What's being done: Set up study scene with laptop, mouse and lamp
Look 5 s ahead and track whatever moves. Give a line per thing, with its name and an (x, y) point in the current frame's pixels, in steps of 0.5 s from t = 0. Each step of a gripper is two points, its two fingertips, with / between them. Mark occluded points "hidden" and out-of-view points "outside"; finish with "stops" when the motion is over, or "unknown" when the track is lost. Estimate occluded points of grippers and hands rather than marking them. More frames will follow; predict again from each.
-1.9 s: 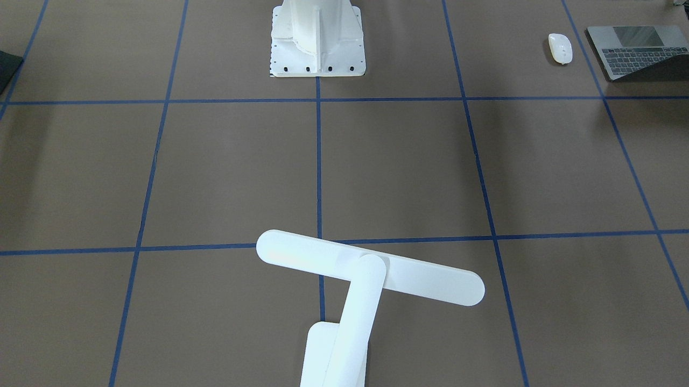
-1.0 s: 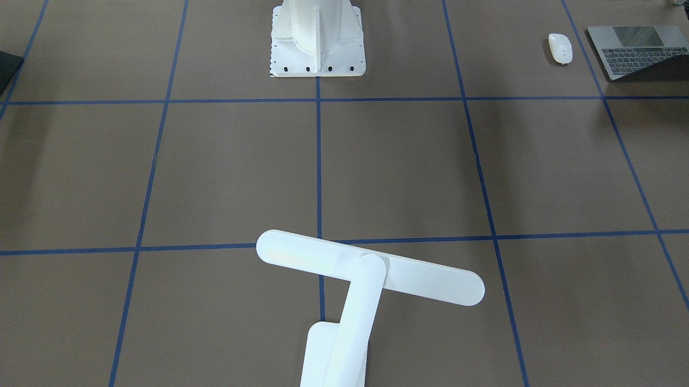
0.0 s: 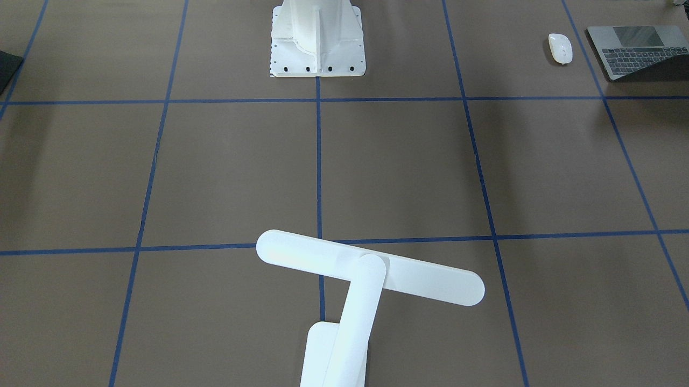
grey laptop: (648, 55) (648, 55) (648, 55) (648, 55) (648, 55) (648, 55) (648, 55) (648, 55) (649, 56) (659, 65) (669, 75)

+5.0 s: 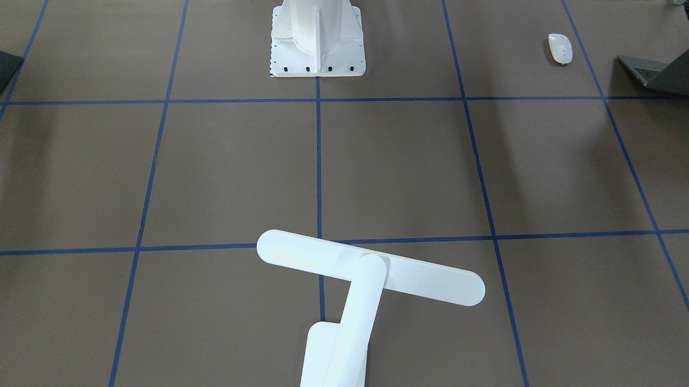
grey laptop: (670, 75) (673, 102) (627, 134) (576, 165) (531, 159) (486, 153) (449, 153) (432, 168) (414, 183) (405, 195) (402, 204)
robot's left gripper: outside outside outside (632, 151)/(632, 154) (552, 143)/(553, 146) (493, 130)/(493, 133) (456, 148)/(456, 151) (442, 174)/(442, 177) (436, 197)/(436, 200) (433, 213)/(434, 216) (430, 231)/(431, 234)

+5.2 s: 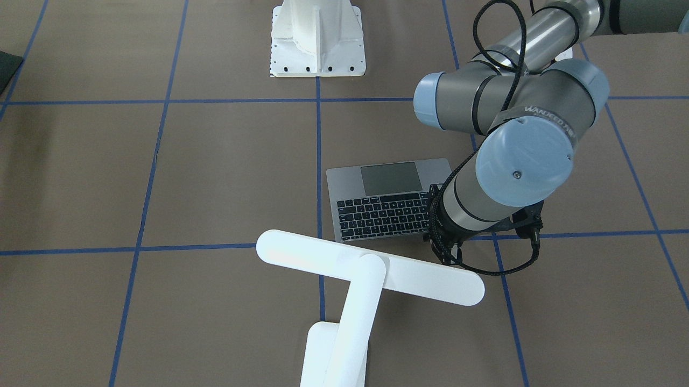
robot's left gripper: (429, 235)/(429, 238) (420, 235)/(421, 240) (430, 218)/(432, 261) (497, 184)/(495, 228) (544, 148)/(531, 182) (576, 141)/(547, 164) (582, 141)/(551, 162) stops

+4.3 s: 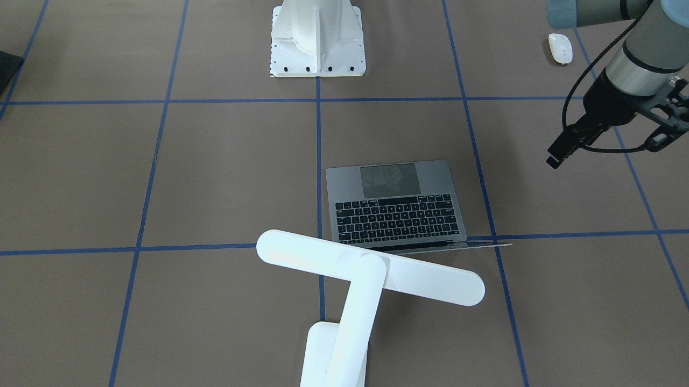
black mouse pad: (5, 70) (6, 69) (6, 68) (6, 67) (7, 71) (8, 75) (11, 79) (28, 84) (73, 94) (118, 105) (163, 120)
robot's right gripper: outside outside outside outside outside outside outside (7, 69)/(7, 69) (42, 86)/(42, 86) (116, 96)/(115, 96) (166, 113)/(166, 113)

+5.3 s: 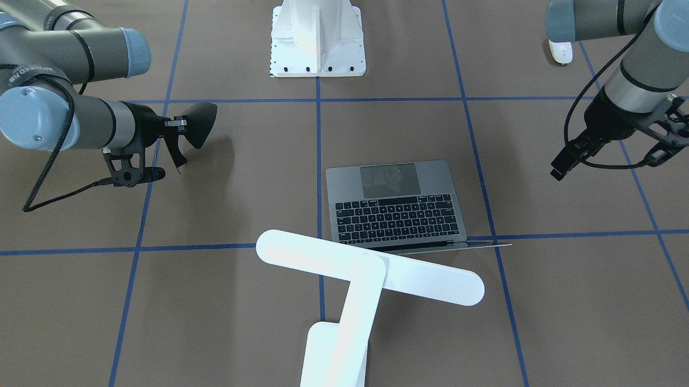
black mouse pad: (189, 129) (206, 152) (225, 158) (243, 164) (259, 168) (265, 171) (270, 174) stops
robot's left gripper: (588, 154)/(556, 176) (587, 158)/(556, 180) (588, 158)/(556, 180) (588, 160)/(557, 182) (588, 160)/(557, 183) (588, 161)/(557, 183) (588, 162)/(557, 184) (588, 163)/(558, 185) (589, 164)/(559, 187) (594, 169)/(562, 187) (613, 138)/(580, 149)
robot's right gripper: (186, 129)/(186, 129) (206, 158)/(206, 158) (241, 175)/(241, 175) (264, 181)/(264, 181) (272, 186)/(272, 186) (280, 187)/(280, 187) (284, 194)/(284, 194) (300, 198)/(280, 199) (311, 214)/(273, 218) (279, 234)/(241, 237) (201, 241)/(163, 241)

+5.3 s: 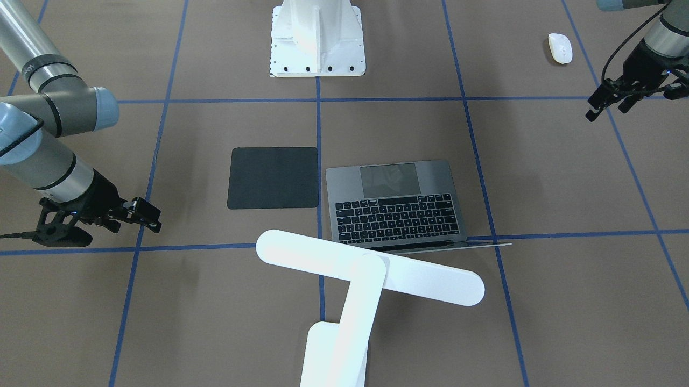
robot's left gripper: (620, 112)/(589, 119) (605, 84)/(576, 88) (588, 73)/(560, 77) (581, 61)/(552, 64) (579, 52)/(549, 54) (581, 50)/(551, 50) (583, 52)/(554, 51) (575, 52)/(547, 50) (574, 50)/(545, 48) stops
robot's right gripper: (159, 229)/(122, 230) (132, 216)/(95, 218) stops

